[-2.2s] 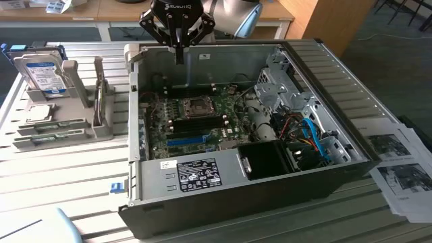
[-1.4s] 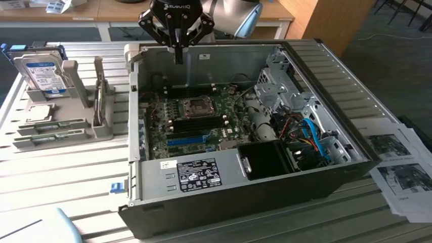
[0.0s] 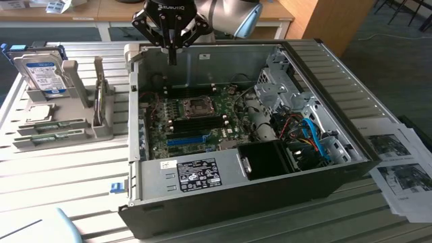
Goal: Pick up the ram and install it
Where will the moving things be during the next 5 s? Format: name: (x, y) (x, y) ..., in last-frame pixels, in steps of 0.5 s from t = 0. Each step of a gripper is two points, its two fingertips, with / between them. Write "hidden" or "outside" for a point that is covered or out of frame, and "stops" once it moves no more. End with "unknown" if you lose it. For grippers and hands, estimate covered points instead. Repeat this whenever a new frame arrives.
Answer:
gripper: (190, 77)/(190, 77) (187, 77)/(187, 77) (183, 77)/(183, 77) (178, 77)/(178, 77) (175, 77)/(175, 77) (175, 77)/(175, 77) (173, 77)/(173, 77) (168, 77)/(168, 77) (164, 76)/(164, 76) (161, 76)/(161, 76) (158, 76)/(158, 76)

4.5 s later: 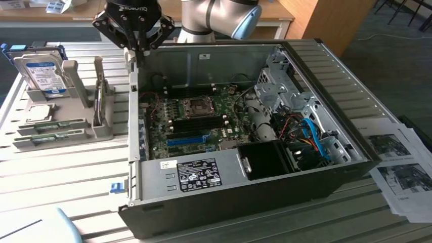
gripper: (161, 76)/(161, 76) (158, 76)/(158, 76) (154, 76)/(154, 76) (152, 76)/(152, 76) (150, 76)/(150, 76) (150, 76)/(150, 76) (148, 76)/(148, 76) (144, 75)/(144, 75) (140, 75)/(140, 75) (135, 75)/(135, 75) (130, 75)/(130, 75)

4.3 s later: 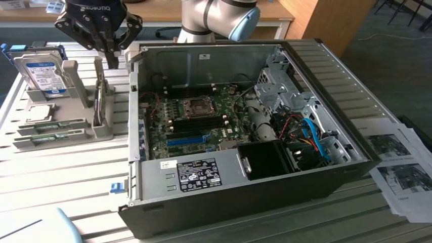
gripper: (137, 75)/(137, 75) (132, 75)/(132, 75) (127, 75)/(127, 75) (120, 74)/(120, 74) (113, 74)/(113, 74) (106, 74)/(106, 74) (100, 73)/(100, 73) (93, 73)/(93, 73) (87, 73)/(87, 73) (82, 73)/(82, 73) (76, 72)/(76, 72)

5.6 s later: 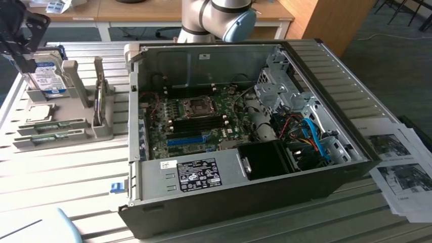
gripper: (68, 72)/(68, 72) (60, 72)/(60, 72) (55, 72)/(55, 72) (51, 72)/(51, 72) (49, 71)/(49, 71) (49, 71)/(49, 71) (50, 70)/(50, 70) (52, 68)/(52, 68) (55, 66)/(55, 66) stops

